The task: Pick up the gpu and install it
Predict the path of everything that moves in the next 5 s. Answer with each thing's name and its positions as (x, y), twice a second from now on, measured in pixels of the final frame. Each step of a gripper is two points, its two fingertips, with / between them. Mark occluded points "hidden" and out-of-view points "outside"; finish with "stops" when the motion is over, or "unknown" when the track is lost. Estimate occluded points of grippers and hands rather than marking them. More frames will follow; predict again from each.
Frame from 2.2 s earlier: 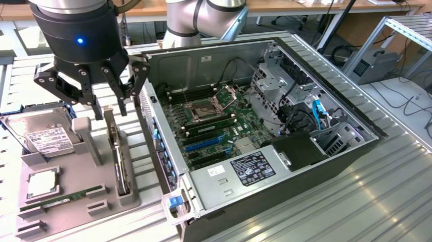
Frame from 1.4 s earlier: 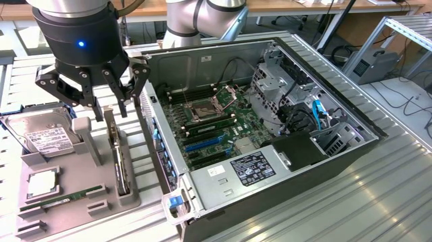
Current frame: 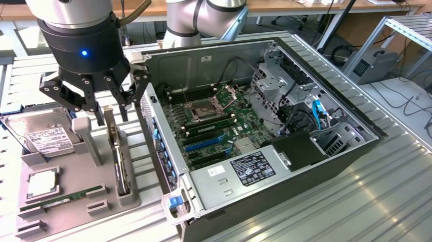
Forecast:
gripper: (125, 117)/(104, 121) (125, 118)/(104, 122) (125, 119)/(104, 122) (125, 119)/(104, 123) (125, 119)/(104, 123) (125, 121)/(105, 124) (126, 122)/(105, 126) (126, 124)/(106, 127) (126, 125)/(107, 129) (125, 128)/(106, 131) (124, 128)/(104, 132)

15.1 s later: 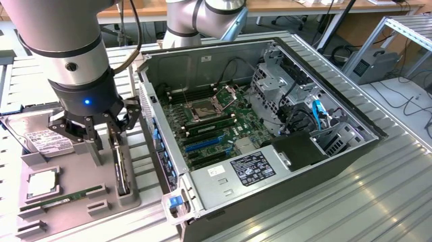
gripper: (120, 141)/(102, 145) (121, 142)/(103, 146) (121, 143)/(103, 147) (121, 143)/(103, 148) (121, 144)/(104, 148) (122, 145)/(104, 149) (122, 145)/(104, 150) (122, 146)/(105, 151) stops

